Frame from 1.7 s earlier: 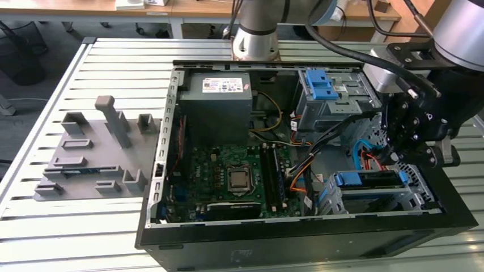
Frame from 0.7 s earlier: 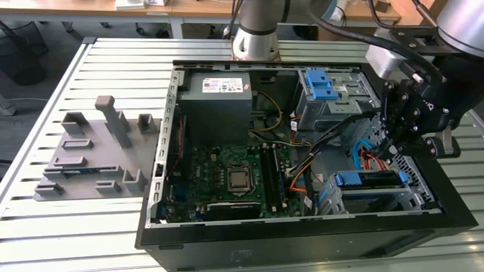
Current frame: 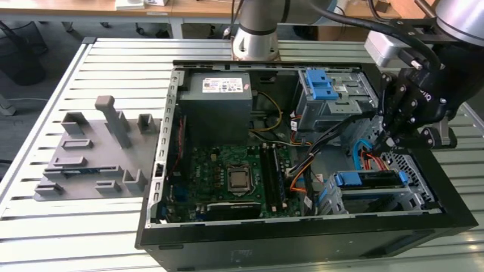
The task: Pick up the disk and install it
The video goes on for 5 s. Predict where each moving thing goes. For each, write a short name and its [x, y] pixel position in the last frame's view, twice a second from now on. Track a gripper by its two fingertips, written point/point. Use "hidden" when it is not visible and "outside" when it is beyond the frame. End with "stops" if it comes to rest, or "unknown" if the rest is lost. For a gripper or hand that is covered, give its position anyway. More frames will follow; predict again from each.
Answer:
gripper: [381, 148]/[381, 148] [379, 144]/[379, 144] [379, 144]/[379, 145] [377, 143]/[379, 147] [375, 142]/[379, 151] [374, 144]/[378, 152] [373, 145]/[377, 153] [373, 145]/[377, 153] [374, 147]/[376, 151] [374, 147]/[376, 151] [372, 143]/[374, 147]

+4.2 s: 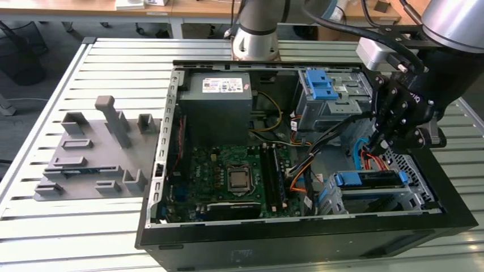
gripper: [374, 147]/[376, 151] [373, 145]/[375, 149] [372, 143]/[374, 147] [372, 146]/[374, 150] [372, 148]/[374, 152] [372, 151]/[374, 155] [372, 151]/[374, 155] [373, 154]/[374, 157] [373, 158]/[374, 162] stops

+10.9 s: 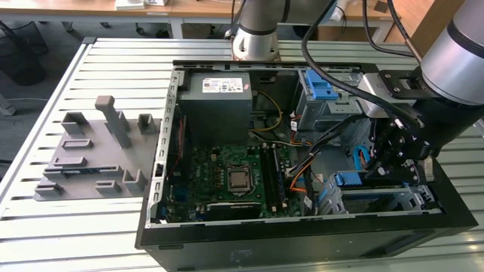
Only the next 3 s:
gripper: [372, 170]/[374, 174] [372, 170]/[373, 174] [371, 167]/[375, 175] [373, 162]/[379, 174] [375, 159]/[381, 172] [377, 164]/[379, 167] [378, 165]/[378, 165]

